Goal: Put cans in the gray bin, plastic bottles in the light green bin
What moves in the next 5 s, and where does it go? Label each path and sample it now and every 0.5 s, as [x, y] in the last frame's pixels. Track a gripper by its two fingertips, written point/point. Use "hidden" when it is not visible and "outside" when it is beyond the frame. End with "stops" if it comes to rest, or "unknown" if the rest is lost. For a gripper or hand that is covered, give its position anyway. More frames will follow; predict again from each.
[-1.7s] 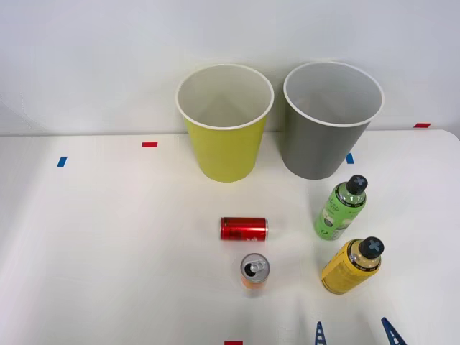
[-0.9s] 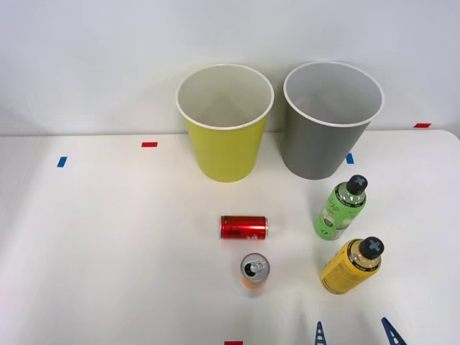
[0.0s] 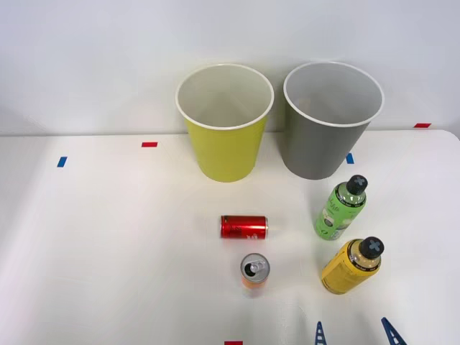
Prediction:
yellow plastic bottle: [351, 266] [351, 266] [351, 266] [351, 266] [351, 266] [351, 266] [351, 266] [352, 266] [355, 267] [358, 267] [353, 252]
robot's right gripper: [322, 326]/[382, 322] [322, 326]/[382, 322] [322, 326]/[382, 322] [322, 326]/[382, 322] [325, 323]/[387, 318] [336, 317]/[398, 312] [329, 293]/[388, 288] [324, 266]/[380, 262] [321, 239]/[374, 236] [342, 244]/[367, 242] [348, 240]/[362, 239]

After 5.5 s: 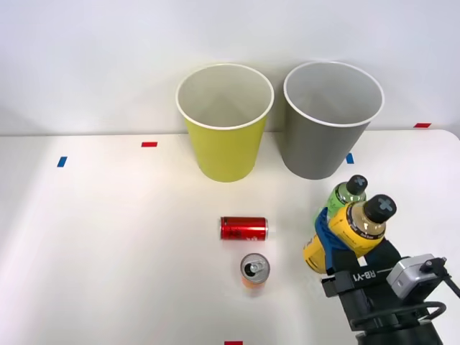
yellow plastic bottle: [347, 235] [313, 174] [279, 112] [247, 70] [222, 44] [222, 64] [220, 122] [211, 123] stops
robot's right gripper: [331, 206]/[346, 204] [307, 148]/[322, 145] [263, 81]/[278, 79] [225, 41]/[240, 39] [207, 19]/[220, 18] [202, 6]/[225, 4] [185, 9]/outside [198, 11]/outside [248, 54]/[308, 34] [314, 112]/[375, 96] [379, 166]/[440, 162]

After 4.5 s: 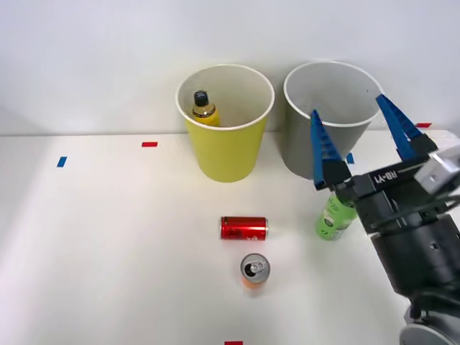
robot's right gripper: [318, 115]/[380, 101] [382, 169]/[443, 165] [396, 195]/[459, 197] [393, 210]/[457, 211] [372, 243]/[431, 242] [359, 275]/[417, 276] [333, 297]/[390, 293] [338, 308]/[397, 307] [342, 316]/[402, 315] stops

